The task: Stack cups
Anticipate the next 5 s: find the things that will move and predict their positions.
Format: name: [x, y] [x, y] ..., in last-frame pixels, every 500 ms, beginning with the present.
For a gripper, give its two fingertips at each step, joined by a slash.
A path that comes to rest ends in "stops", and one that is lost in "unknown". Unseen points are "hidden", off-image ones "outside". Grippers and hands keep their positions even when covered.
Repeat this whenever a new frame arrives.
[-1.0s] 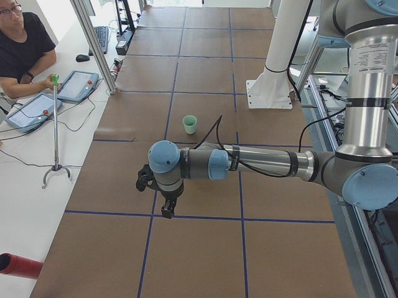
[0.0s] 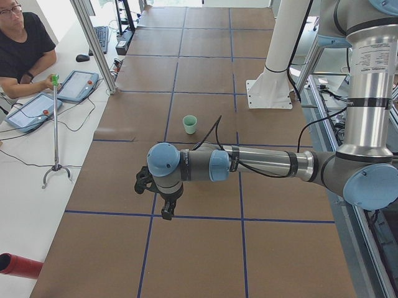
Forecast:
light green cup: hidden hidden hidden [192, 168] [192, 167] [192, 165] [191, 157] [185, 134] [184, 125] [184, 116] [185, 113]
robot gripper: [166, 220]/[169, 217] [168, 213]/[171, 209] [177, 200]/[178, 196] [185, 187]/[186, 182] [190, 180]/[189, 176] [192, 176]/[192, 172] [194, 167]/[193, 164] [193, 143]/[191, 141] [192, 131]/[190, 128] [190, 118]/[188, 116] [191, 114]/[188, 112]

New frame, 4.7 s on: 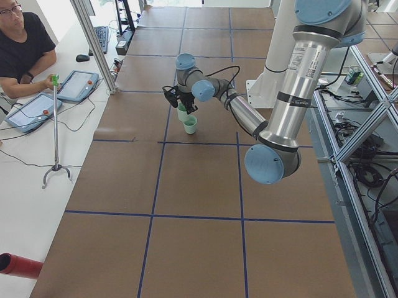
light green cup: [183, 112] [186, 114] [188, 115] [190, 121] stops
robot gripper: [190, 114]/[187, 111] [192, 114]/[189, 112] [194, 115]/[191, 113] [196, 117]/[192, 114] [183, 136]/[181, 132] [170, 155]/[172, 151] [172, 178]/[174, 174] [174, 201]/[175, 197] [176, 223]/[177, 219] [171, 223]/[173, 219] [169, 223]/[170, 219]

